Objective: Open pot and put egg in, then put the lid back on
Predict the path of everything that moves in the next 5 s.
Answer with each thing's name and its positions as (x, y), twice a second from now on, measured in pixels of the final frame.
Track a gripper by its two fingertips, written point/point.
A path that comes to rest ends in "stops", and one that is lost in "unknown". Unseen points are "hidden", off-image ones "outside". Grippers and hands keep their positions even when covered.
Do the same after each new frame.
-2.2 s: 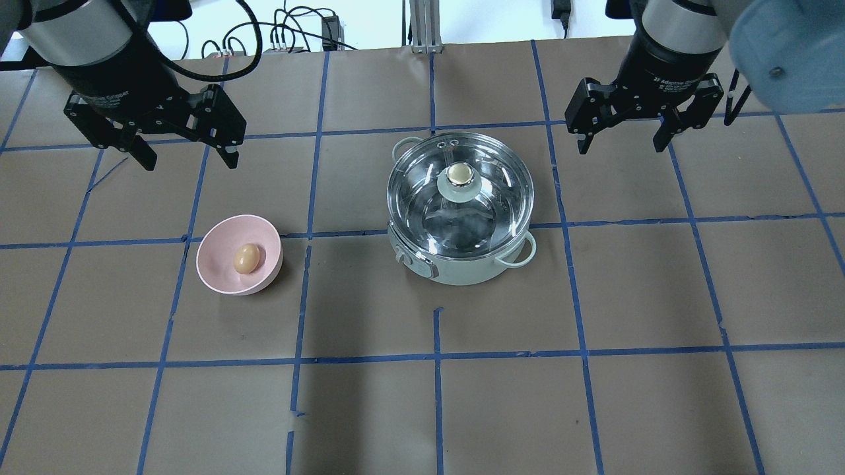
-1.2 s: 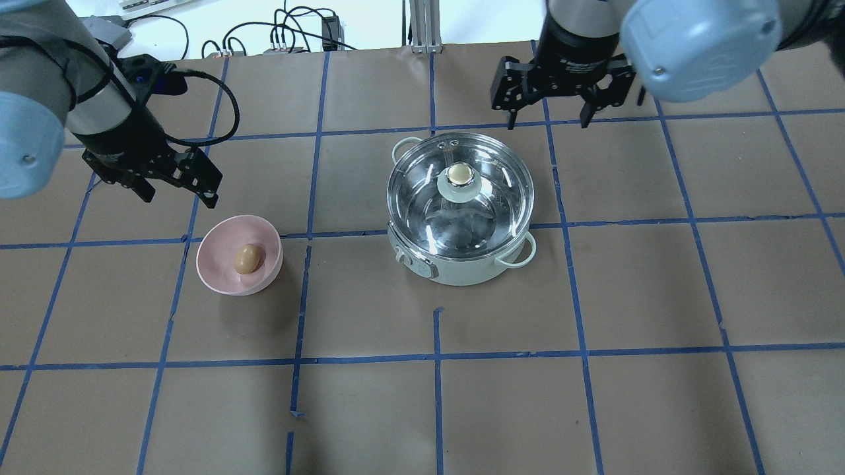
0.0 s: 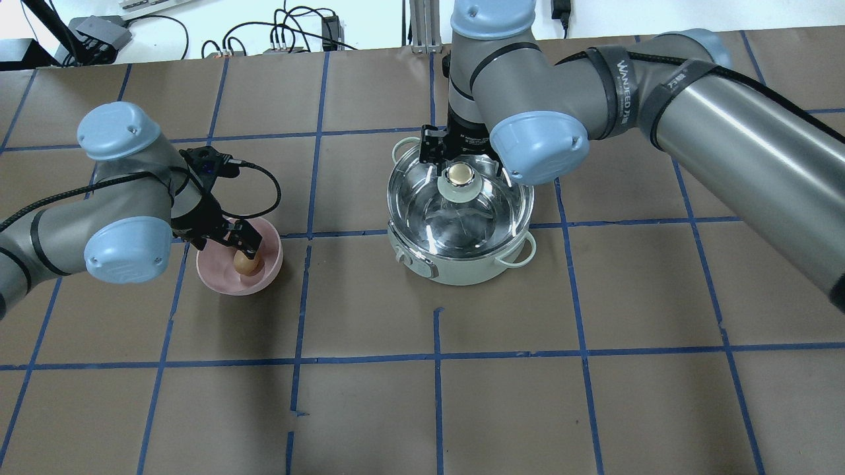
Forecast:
glass pot lid: (461, 195) (465, 190) (469, 185) (509, 164) (567, 145) (586, 149) (599, 150) (608, 150) (615, 151) stops
robot's left gripper: (206, 247)/(252, 254) (210, 251)/(256, 259) (219, 246)/(263, 253) (224, 245)/(267, 252) (226, 245)/(268, 252) (228, 246)/(270, 252) (232, 246)/(274, 254) (233, 247)/(274, 255) (233, 252)/(273, 258) (239, 254)/(270, 259) (244, 255)/(266, 258)
robot's right gripper: (441, 172)/(494, 173) (433, 179)/(479, 179) (444, 178)/(473, 177) (486, 142)/(519, 141) (562, 114)/(599, 115) (566, 128)/(603, 129) (584, 131)/(620, 131) (592, 130)/(628, 131) (600, 128)/(637, 129) stops

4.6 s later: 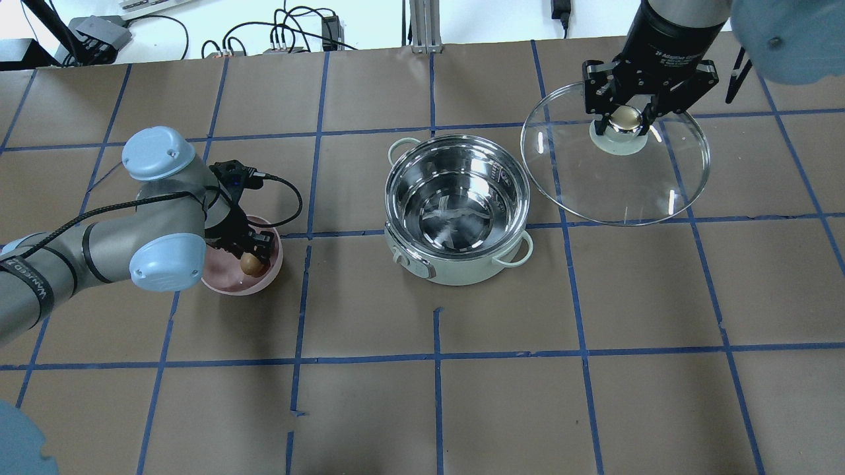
brown egg: (252, 261) (252, 261) (247, 255) (238, 228) (262, 200) (311, 191) (364, 193) (415, 196) (417, 202) (417, 208) (415, 218)
robot's left gripper: (243, 255)/(268, 259) (244, 254)/(265, 257) (240, 250)/(262, 253) (229, 225)/(252, 227) (249, 195)/(274, 197) (308, 171)/(335, 173) (377, 175)/(404, 177) (404, 188)/(430, 190) (406, 195)/(432, 197) (407, 201)/(432, 204) (403, 192)/(434, 196)

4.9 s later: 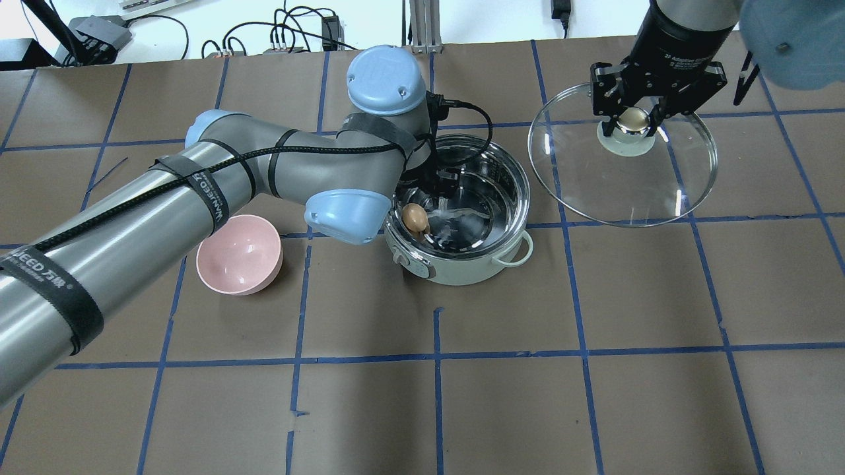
glass pot lid: (623, 154) (614, 153) (568, 160) (507, 175) (485, 181) (472, 186) (458, 190) stops
robot's left gripper: (404, 196)/(434, 199) (379, 167)/(421, 170) (296, 152)/(348, 149) (195, 162)/(259, 159) (156, 168)/(229, 166) (141, 163)/(212, 162) stops
robot's right gripper: (606, 132)/(644, 133) (600, 129)/(637, 130) (559, 135)/(597, 135) (485, 153)/(520, 153) (467, 160)/(500, 160) (452, 164)/(484, 164) (440, 170)/(472, 169) (440, 172)/(472, 171) (447, 170)/(478, 168) (445, 166)/(477, 163) (444, 162)/(476, 160)

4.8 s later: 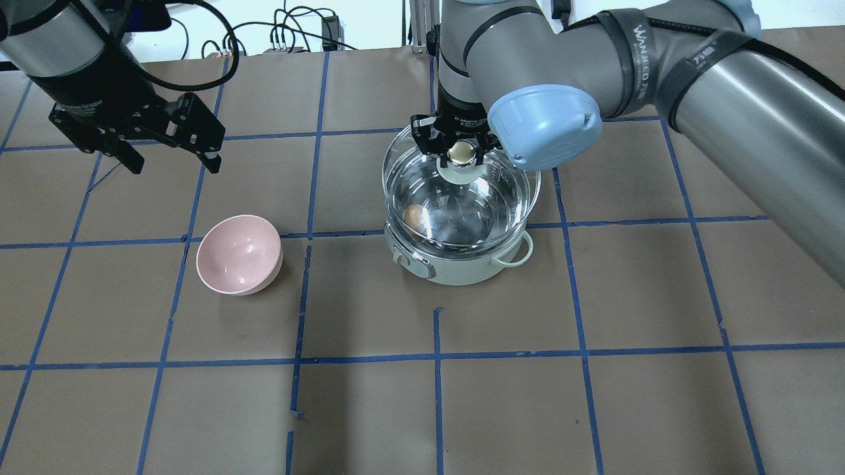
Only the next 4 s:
robot's right gripper: (444, 162)/(476, 160) (445, 168)/(477, 166) (445, 174)/(477, 172) (443, 174)/(474, 172) (440, 171)/(470, 169) (439, 170)/(473, 168) (446, 155)/(488, 152) (552, 124)/(607, 126) (570, 142)/(637, 145)

